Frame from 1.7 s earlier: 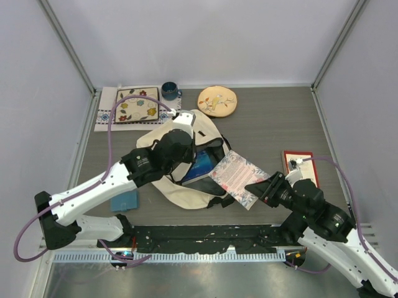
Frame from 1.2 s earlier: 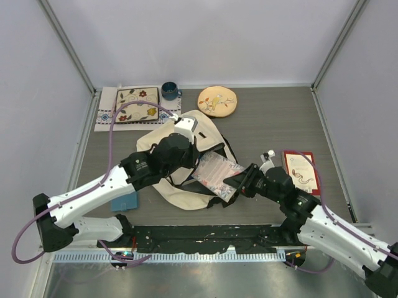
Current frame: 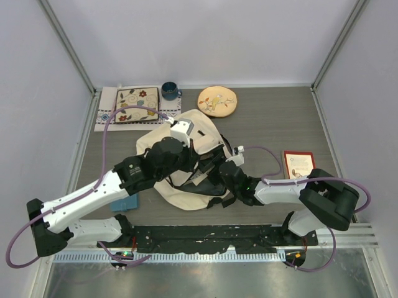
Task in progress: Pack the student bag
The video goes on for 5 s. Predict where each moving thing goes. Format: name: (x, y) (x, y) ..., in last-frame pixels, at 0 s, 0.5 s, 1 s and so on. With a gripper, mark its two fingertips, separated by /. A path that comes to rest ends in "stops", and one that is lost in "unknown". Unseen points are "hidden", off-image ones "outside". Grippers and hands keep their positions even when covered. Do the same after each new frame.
robot's left gripper: (200, 156)/(200, 156) (200, 159)/(200, 159) (201, 160)/(201, 160) (202, 162)/(202, 162) (200, 162)/(200, 162) (204, 170)/(204, 170) (208, 179)/(215, 181) (203, 175)/(219, 179) (199, 173)/(219, 178) (200, 173)/(220, 178) (203, 173)/(223, 178)
robot's right gripper: (195, 163)/(202, 170) (200, 173)/(209, 182) (196, 172)/(205, 180) (184, 164)/(194, 170) (204, 164)/(213, 169) (246, 161)/(257, 169) (275, 156)/(293, 166) (281, 151)/(303, 162) (300, 153)/(315, 171) (304, 158)/(318, 176) (307, 158)/(320, 175)

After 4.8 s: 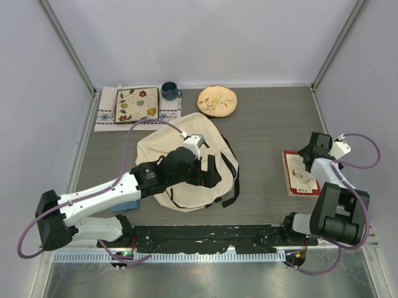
red-bordered book: (302, 173) (299, 173) (286, 166) (284, 165) (284, 165) (283, 164) (283, 163) (276, 156) (264, 138) (252, 134) (242, 135)
robot's left gripper: (201, 173)/(221, 178) (206, 171)/(226, 176) (230, 157)/(251, 162) (251, 156)/(269, 161) (260, 160)/(275, 165) (268, 162)/(277, 164) (273, 163)/(273, 163) (267, 157)/(267, 157) (255, 137)/(256, 137) (236, 138)/(236, 138) (235, 143)/(235, 143)
robot's right gripper: (308, 157)/(321, 175) (303, 157)/(316, 174) (288, 159)/(301, 176) (286, 159)/(299, 175) (284, 159)/(296, 176) (284, 159)/(296, 176) (284, 159)/(296, 175) (291, 155)/(300, 173) (282, 146)/(284, 161) (268, 136)/(269, 147) (245, 136)/(246, 145)

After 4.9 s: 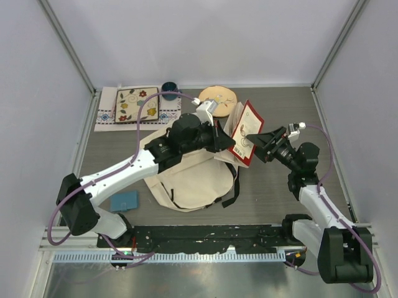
red-bordered book: (243, 134) (241, 135) (238, 136) (233, 140) (231, 145) (227, 146) (202, 148) (191, 144) (193, 145) (194, 145) (205, 145)
robot's left gripper: (234, 141)/(235, 141) (234, 142)/(234, 142) (209, 145)/(227, 147) (208, 137)/(226, 137) (215, 132)/(228, 132) (221, 134)/(223, 134) (187, 134)/(189, 133) (179, 137)/(180, 136) (181, 138)/(182, 137) (182, 138)/(183, 137) (179, 148)/(189, 138)
robot's right gripper: (247, 136)/(249, 146) (245, 136)/(245, 138) (243, 138)/(243, 139) (240, 139)/(240, 140) (237, 143)/(237, 144) (236, 142)/(235, 144) (240, 146)/(246, 152) (221, 159)/(227, 164) (202, 162)/(207, 167) (203, 155)/(205, 158) (210, 155)/(211, 156)

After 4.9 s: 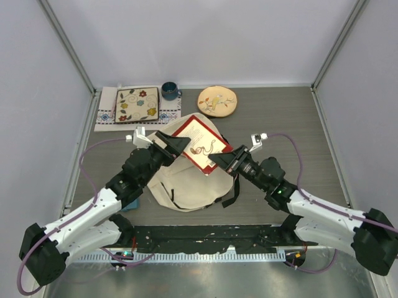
red-bordered book: (202, 145) (232, 149) (247, 154) (251, 156) (254, 157) (256, 157) (257, 158) (255, 161) (238, 173) (227, 175) (218, 174)
robot's left gripper: (179, 148)/(188, 138) (174, 165)/(193, 162) (180, 179)/(201, 184) (200, 188)/(219, 201) (206, 192)/(221, 204) (207, 193)/(216, 200) (213, 196)/(213, 196) (206, 174)/(206, 174) (198, 165)/(198, 165) (198, 161)/(198, 161) (203, 159)/(203, 159)
robot's right gripper: (210, 155)/(211, 156) (239, 159)/(241, 160) (250, 164)/(252, 166) (251, 166)/(253, 167) (255, 166)/(257, 168) (257, 167)/(259, 169) (257, 168)/(260, 169) (258, 169)/(260, 171) (241, 182)/(243, 183) (235, 183)/(236, 184) (223, 180)/(224, 182)

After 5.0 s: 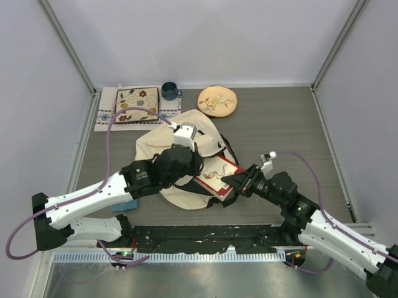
red-bordered book: (217, 174) (207, 164) (195, 157) hidden hidden hidden hidden hidden hidden hidden hidden
robot's left gripper: (203, 159)/(203, 159) (203, 158)/(203, 158) (203, 159)/(203, 159) (200, 161)/(200, 161) (200, 162)/(200, 162) (198, 166)/(198, 166) (199, 168)/(199, 168) stops
robot's right gripper: (222, 180)/(223, 181) (212, 169)/(213, 170) (193, 160)/(195, 162) (195, 170)/(200, 177) (189, 166)/(190, 167) (204, 172)/(209, 176) (227, 182)/(234, 186) (227, 189)/(233, 192) (228, 184)/(233, 186) stops

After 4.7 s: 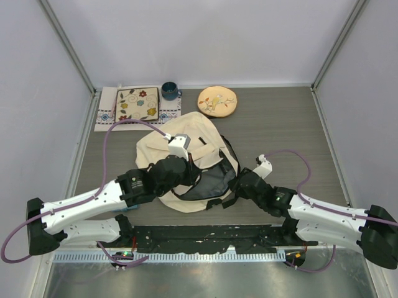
robot's left gripper: (200, 170)/(201, 170) (201, 170)/(201, 170) (201, 170)/(201, 170) (201, 170)/(201, 170) (201, 171)/(201, 171) (202, 173)/(202, 173) (210, 185)/(211, 186) (190, 187)/(209, 194) (161, 189)/(183, 188) (160, 196)/(180, 192) (165, 194)/(185, 190)
robot's right gripper: (229, 183)/(235, 185) (228, 183)/(233, 185) (228, 184)/(233, 186) (228, 184)/(233, 186) (227, 185)/(231, 187) (231, 185)/(232, 185) (236, 189)/(236, 189) (237, 187)/(247, 191) (225, 189)/(237, 194) (228, 187)/(229, 188) (243, 168)/(244, 169)

